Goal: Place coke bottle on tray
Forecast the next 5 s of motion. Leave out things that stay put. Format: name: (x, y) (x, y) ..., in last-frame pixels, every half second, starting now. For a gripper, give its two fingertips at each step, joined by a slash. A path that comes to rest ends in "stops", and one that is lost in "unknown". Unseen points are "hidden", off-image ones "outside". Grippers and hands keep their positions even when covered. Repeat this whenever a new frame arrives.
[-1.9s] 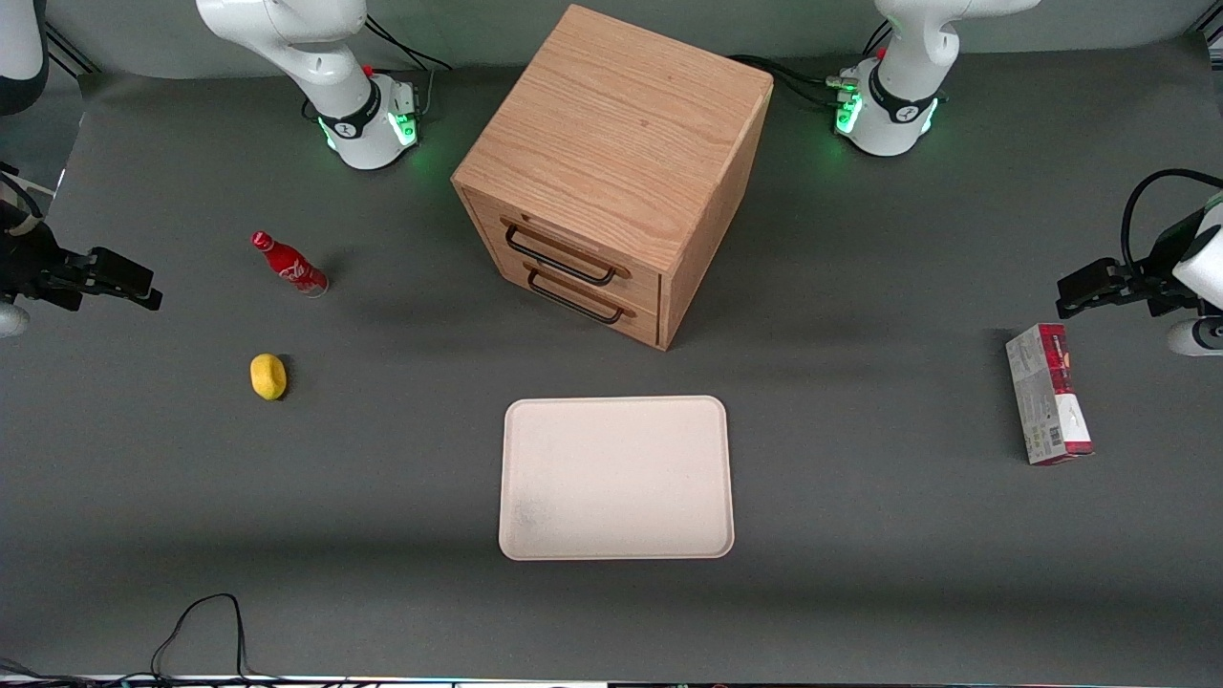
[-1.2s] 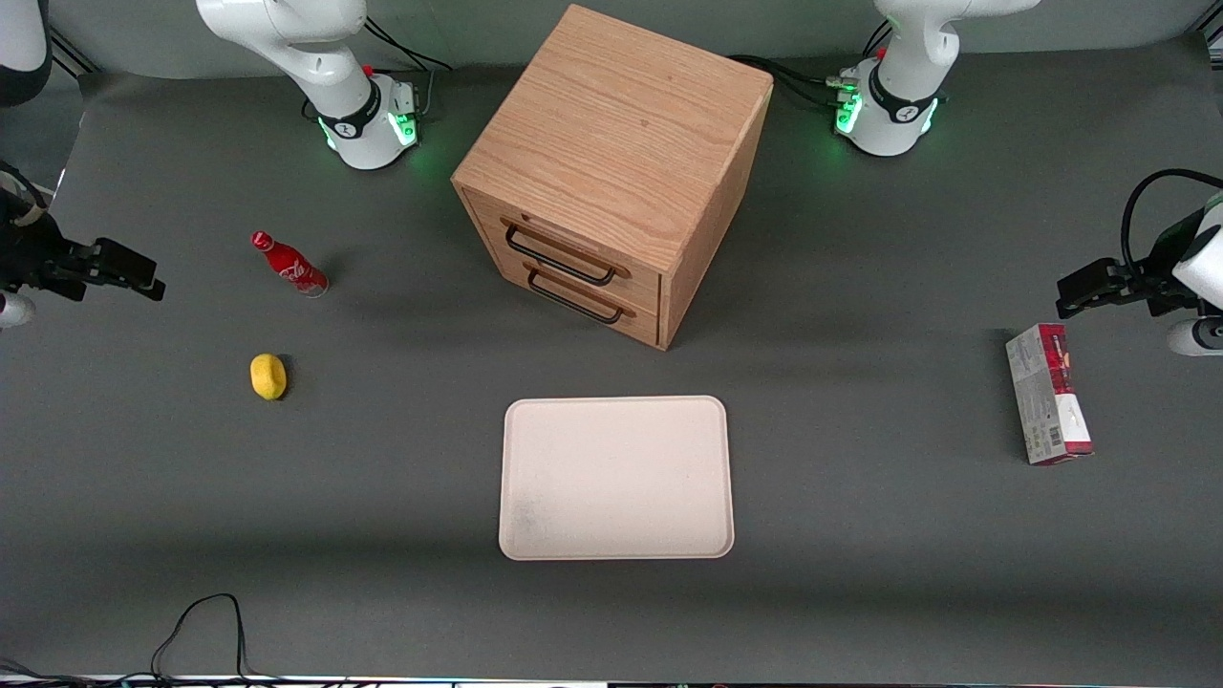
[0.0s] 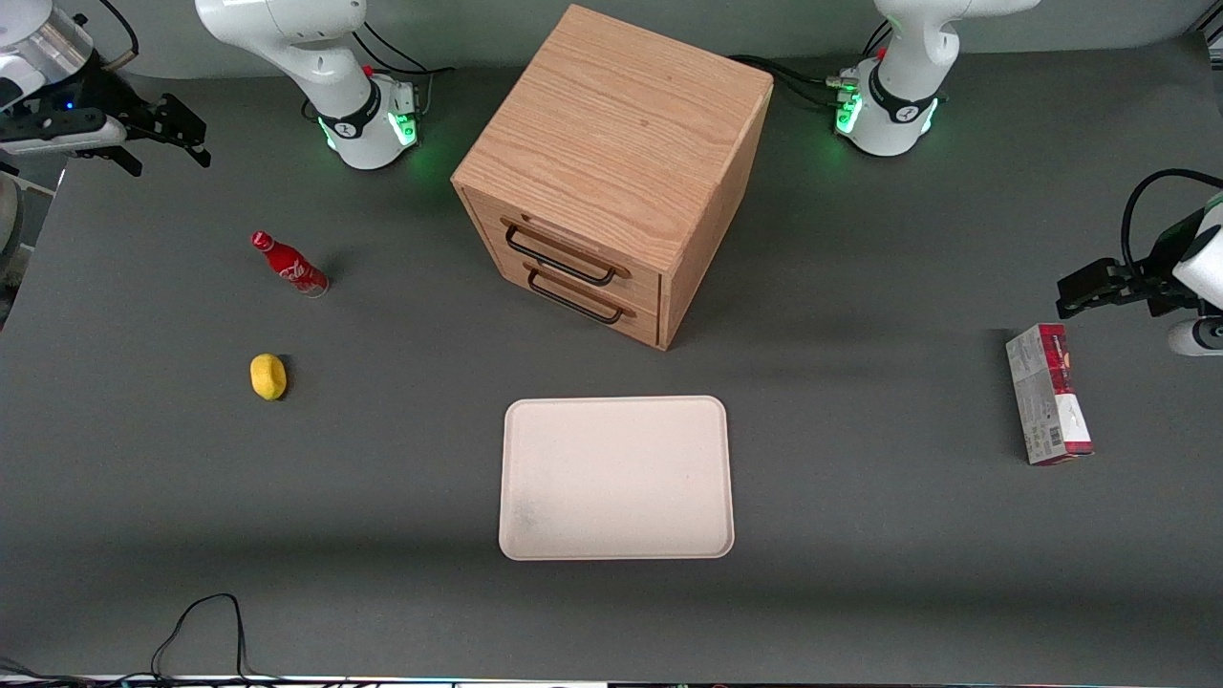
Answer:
red coke bottle: (292, 266) (292, 266) (292, 266) (292, 266) (292, 266) (292, 266) (292, 266) (292, 266) (285, 269) (242, 269) (208, 273)
gripper: (143, 172)/(206, 164) (186, 211)/(242, 203) (212, 243)/(264, 235) (234, 249)/(283, 240) (233, 249)/(283, 240) (240, 253)/(289, 244) (242, 249)/(290, 240) (256, 249)/(282, 244) (256, 250)/(272, 247) (212, 246)/(230, 243) (145, 237)/(167, 235)

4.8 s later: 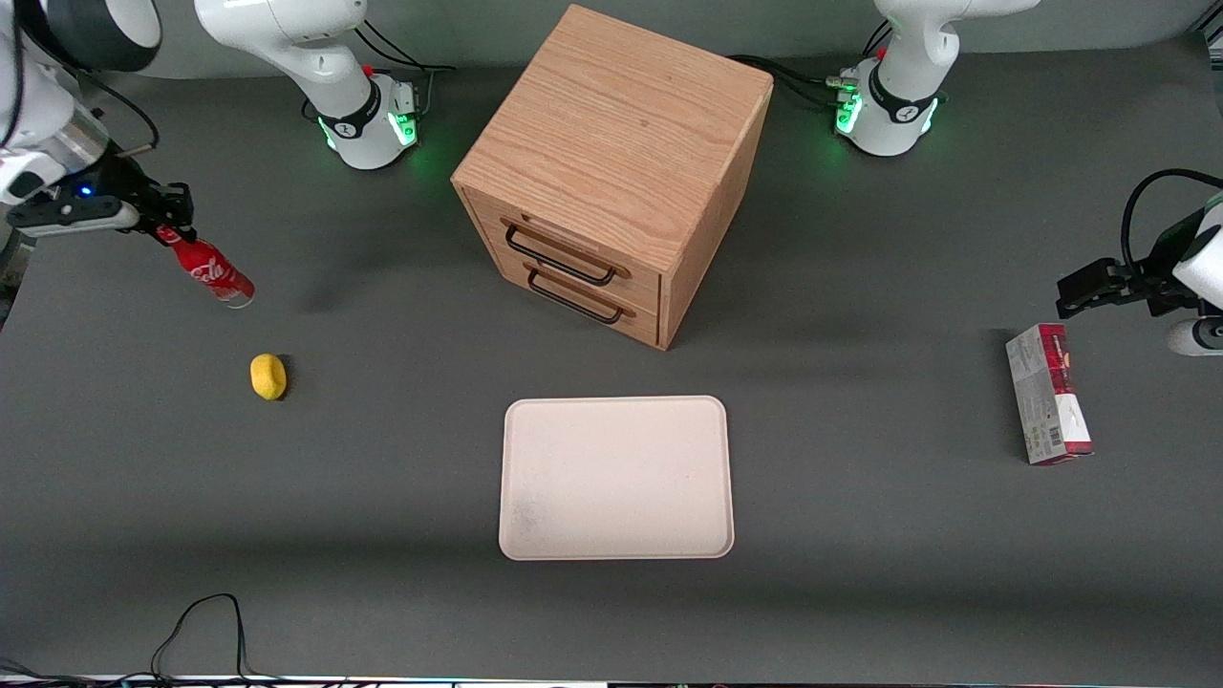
red coke bottle: (212, 269) (200, 281) (188, 293) (205, 327) (370, 401) (464, 407) (490, 422) (504, 452) (518, 481) (521, 490) (521, 492)
gripper: (169, 241)/(189, 239) (89, 223)/(113, 220) (77, 217)/(101, 214) (151, 306)/(177, 300) (337, 399)/(361, 389) (449, 377)/(471, 364) (480, 429)/(500, 417) (501, 478)/(520, 467) (506, 481)/(524, 470) (494, 487)/(534, 464) (483, 494)/(538, 462)

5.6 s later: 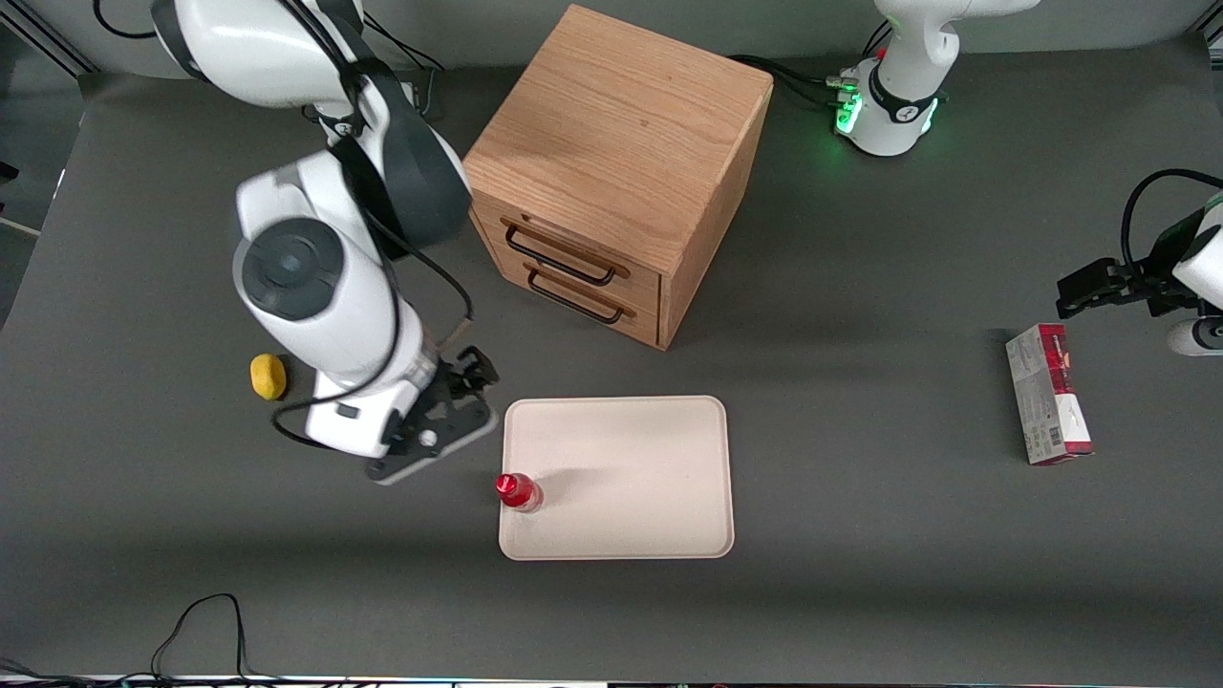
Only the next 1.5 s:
gripper: (413, 433)/(479, 398) (256, 393)/(333, 369) (123, 340)/(197, 330) (87, 326)/(159, 322)

